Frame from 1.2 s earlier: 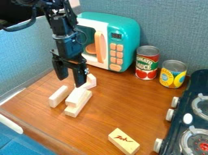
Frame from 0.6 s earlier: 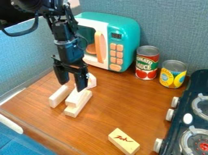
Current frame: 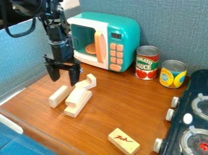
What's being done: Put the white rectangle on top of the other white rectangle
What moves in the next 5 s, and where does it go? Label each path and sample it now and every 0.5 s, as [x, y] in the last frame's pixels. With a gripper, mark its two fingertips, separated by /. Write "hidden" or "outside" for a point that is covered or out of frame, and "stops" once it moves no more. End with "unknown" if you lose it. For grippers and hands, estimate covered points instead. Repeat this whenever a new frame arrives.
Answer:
white rectangular wooden block: [59, 96] [59, 96] [59, 96] [59, 96] [59, 96] [59, 96] [62, 95] [73, 90] [84, 85] [81, 87] [79, 89]
black robot gripper: [56, 80]/[74, 85] [53, 80]/[71, 85] [47, 80]/[66, 86] [47, 84]/[65, 90] [50, 90]/[66, 96] [51, 94]/[62, 99] [57, 92]/[65, 96] [68, 87]/[76, 91] [79, 82]/[87, 86] [76, 84]/[84, 88] [73, 86]/[83, 89]

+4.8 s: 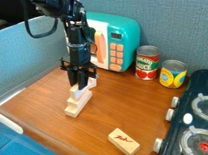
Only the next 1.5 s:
black robot gripper: [74, 86]/[82, 89] [72, 85]/[83, 89] [70, 85]/[84, 90] [67, 84]/[86, 90]

